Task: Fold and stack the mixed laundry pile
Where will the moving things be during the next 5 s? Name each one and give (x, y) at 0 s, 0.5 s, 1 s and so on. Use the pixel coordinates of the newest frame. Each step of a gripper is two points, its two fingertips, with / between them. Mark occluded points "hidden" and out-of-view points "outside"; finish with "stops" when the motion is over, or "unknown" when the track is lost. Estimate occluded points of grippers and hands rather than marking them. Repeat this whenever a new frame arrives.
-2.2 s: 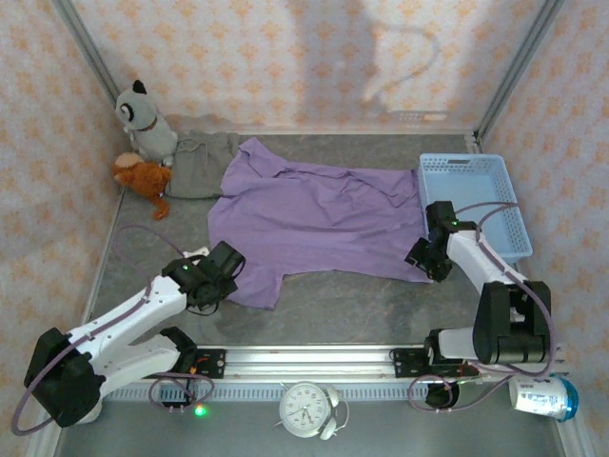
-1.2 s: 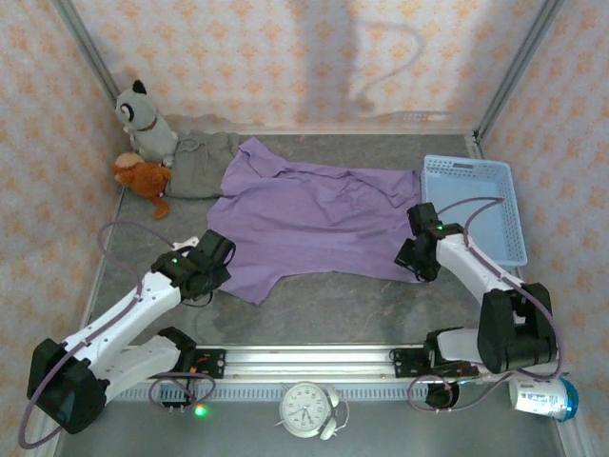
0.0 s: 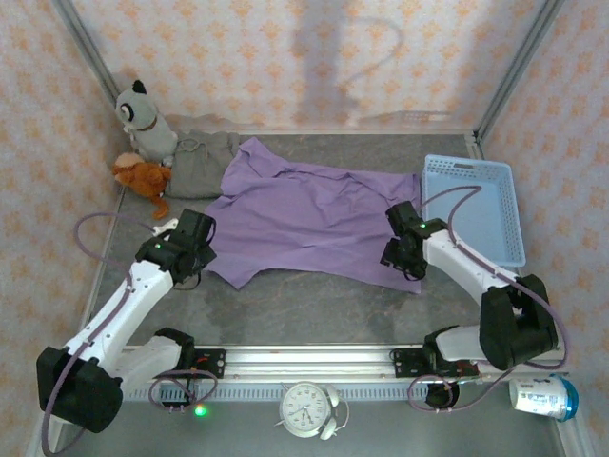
purple T-shirt: (306, 221) (306, 228) (306, 228) (305, 219) (305, 204) (307, 200) (307, 200) (307, 202) (302, 211) stops
robot's left gripper: (195, 258)/(195, 258) (194, 257)/(194, 257) (198, 259)/(198, 259) (193, 237)/(193, 237) (217, 183)/(217, 183) (208, 183)/(235, 172) (218, 220)/(226, 216) (210, 235)/(214, 232) (187, 239)/(192, 235) (193, 237)/(199, 233) (194, 235)/(201, 231)
robot's right gripper: (391, 262)/(410, 269) (391, 287)/(409, 293) (385, 296)/(400, 301) (384, 276)/(384, 276) (398, 229)/(399, 230) (392, 196)/(411, 206) (377, 230)/(392, 236) (368, 235)/(381, 241) (375, 250)/(390, 254) (383, 266)/(400, 267) (414, 265)/(429, 269)

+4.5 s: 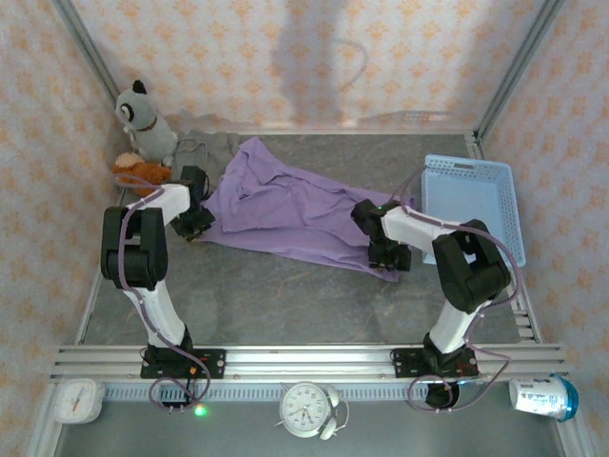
robot's right gripper: (385, 267)/(403, 268) (414, 265)/(429, 269) (386, 267)/(405, 271) (415, 270)/(430, 274) (408, 266)/(423, 270) (392, 255)/(397, 258) (392, 222)/(397, 225) (399, 247)/(414, 253) (397, 272)/(411, 274) (418, 260)/(430, 262) (404, 271)/(417, 271)

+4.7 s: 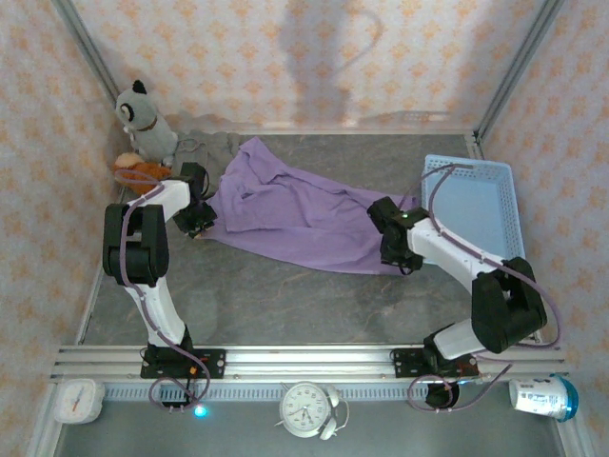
purple T-shirt: (304, 214) (304, 211) (304, 211) (304, 212) (304, 213) (304, 212) (305, 219) (306, 227) stops
robot's right gripper: (396, 259)/(412, 262) (420, 269)/(431, 271) (426, 262)/(437, 264) (418, 253)/(429, 253) (388, 268)/(404, 273) (403, 265)/(403, 266) (406, 295)/(419, 303) (397, 281)/(405, 286) (397, 283)/(410, 290) (403, 285)/(403, 285) (407, 305)/(407, 305)

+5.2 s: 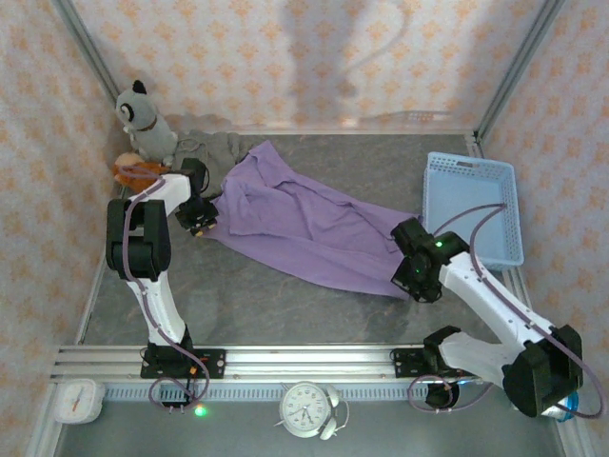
purple T-shirt: (307, 227) (308, 228) (309, 230) (310, 234) (310, 238) stops
robot's left gripper: (201, 231)/(208, 228) (197, 233)/(212, 226) (200, 234)/(213, 228) (197, 257)/(208, 252) (214, 246)/(226, 240) (228, 251)/(237, 246) (239, 232)/(239, 232) (275, 196)/(292, 192) (242, 227)/(258, 223) (223, 245)/(227, 244) (217, 261)/(221, 260)
robot's right gripper: (411, 290)/(411, 291) (405, 298)/(414, 303) (372, 278)/(377, 279) (383, 286)/(389, 288) (369, 245)/(381, 250) (371, 244)/(384, 249) (374, 243)/(387, 248) (376, 247)/(389, 252) (368, 243)/(382, 247) (411, 235)/(424, 241) (390, 232)/(404, 238)

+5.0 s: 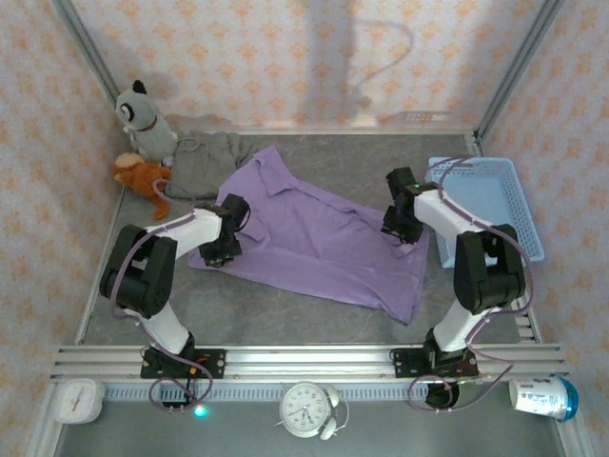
robot's left gripper: (217, 260)/(221, 259) (218, 284)/(222, 283) (222, 246)/(234, 242) (246, 256)/(257, 252) (253, 247)/(259, 246) (253, 217)/(260, 216) (235, 226)/(253, 223) (224, 256)/(229, 254) (214, 279)/(220, 277) (207, 253)/(222, 246) (226, 255)/(228, 254)
robot's right gripper: (391, 232)/(404, 238) (380, 227)/(391, 232) (370, 214)/(384, 220) (376, 226)/(391, 231) (380, 223)/(395, 229) (382, 226)/(397, 231) (383, 244)/(396, 250) (385, 259)/(396, 263) (388, 270)/(399, 274) (384, 250)/(396, 256) (382, 246)/(394, 252)

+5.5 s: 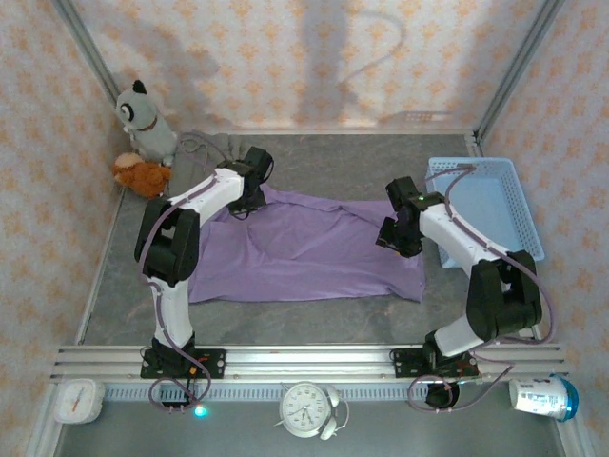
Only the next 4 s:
robot's left gripper: (242, 208)/(245, 207) (222, 239)/(227, 238) (209, 264)/(214, 263) (208, 245)/(225, 238) (238, 231)/(251, 225) (248, 213)/(259, 208) (247, 215)/(260, 208) (255, 208)/(255, 208) (252, 170)/(257, 168)
robot's right gripper: (384, 245)/(396, 251) (383, 246)/(395, 251) (393, 268)/(405, 274) (390, 239)/(403, 248) (402, 211)/(415, 220) (395, 236)/(408, 245) (398, 230)/(398, 230) (400, 212)/(401, 213) (409, 193)/(409, 193)

